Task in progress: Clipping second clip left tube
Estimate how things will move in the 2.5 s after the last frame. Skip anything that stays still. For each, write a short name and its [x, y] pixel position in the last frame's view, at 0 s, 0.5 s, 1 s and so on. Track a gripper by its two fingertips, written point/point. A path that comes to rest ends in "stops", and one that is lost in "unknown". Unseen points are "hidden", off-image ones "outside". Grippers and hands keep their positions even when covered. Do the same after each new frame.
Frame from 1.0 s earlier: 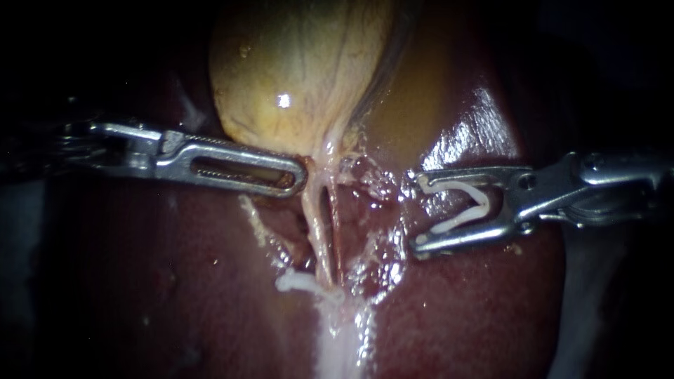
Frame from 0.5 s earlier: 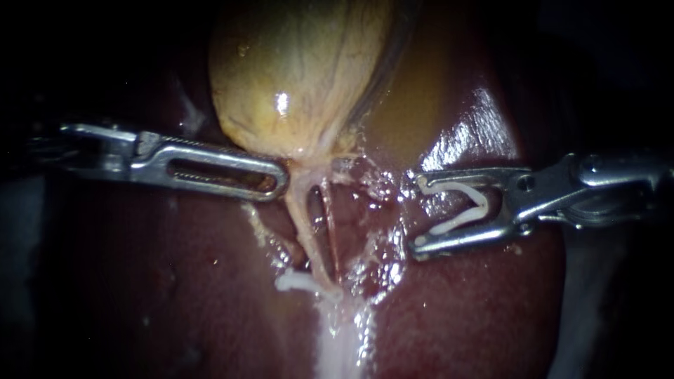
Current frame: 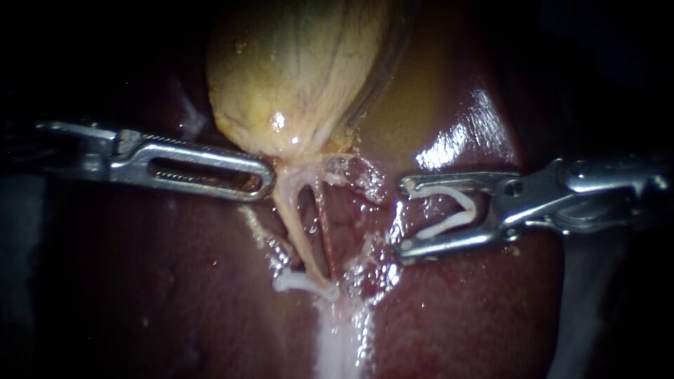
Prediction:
white surgical clip: [442, 213] [372, 242] [337, 253] [326, 257] [314, 262] [305, 265]
right gripper: [403, 183]/[397, 255] [334, 213]/[326, 281] [309, 223]/[292, 287] [294, 237]/[280, 285] [279, 251]/[268, 283] [268, 262]/[259, 281]

